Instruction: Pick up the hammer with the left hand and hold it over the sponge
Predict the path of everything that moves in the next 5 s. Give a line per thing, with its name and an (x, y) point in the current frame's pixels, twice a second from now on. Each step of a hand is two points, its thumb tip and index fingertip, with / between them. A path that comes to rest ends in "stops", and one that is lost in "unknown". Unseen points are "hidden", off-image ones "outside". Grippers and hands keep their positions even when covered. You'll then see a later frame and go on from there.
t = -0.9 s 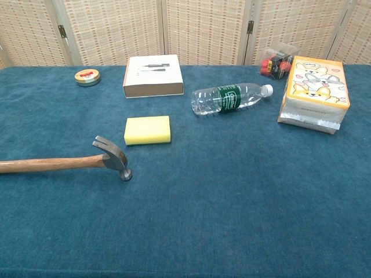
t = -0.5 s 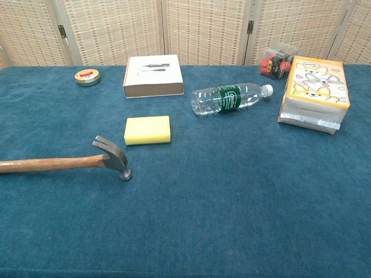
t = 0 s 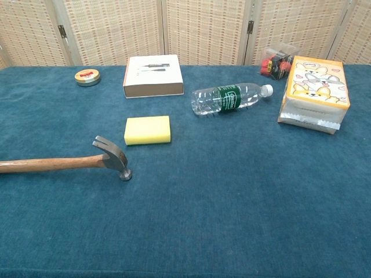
wooden-handled claw hammer: (73, 162) (73, 162) (73, 162) (73, 162) (73, 162) (73, 162) (73, 162) (73, 162) (72, 160) (74, 142) (81, 112)
left robot hand: outside (23, 164)/(59, 104) (55, 175)/(80, 133) (70, 174)/(88, 149) (70, 173)/(90, 156) (70, 175)/(90, 158) (73, 174)/(90, 160) (72, 169)/(85, 162) (71, 167)/(78, 169) (74, 150)/(82, 154) (86, 120)/(94, 125)

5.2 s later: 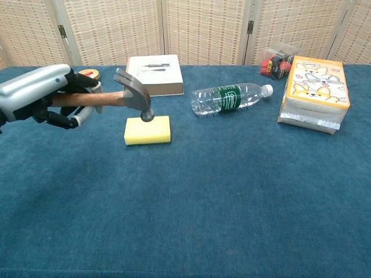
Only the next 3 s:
wooden-handled claw hammer: (84, 99) (81, 96) (80, 98) (82, 103) (82, 111) (75, 109) (72, 163)
left robot hand: (91, 108)/(99, 112) (92, 104)/(98, 108) (93, 105)/(99, 109) (97, 111)/(102, 115) (99, 118)/(103, 122) (82, 117)/(87, 122) (67, 159)/(89, 133)

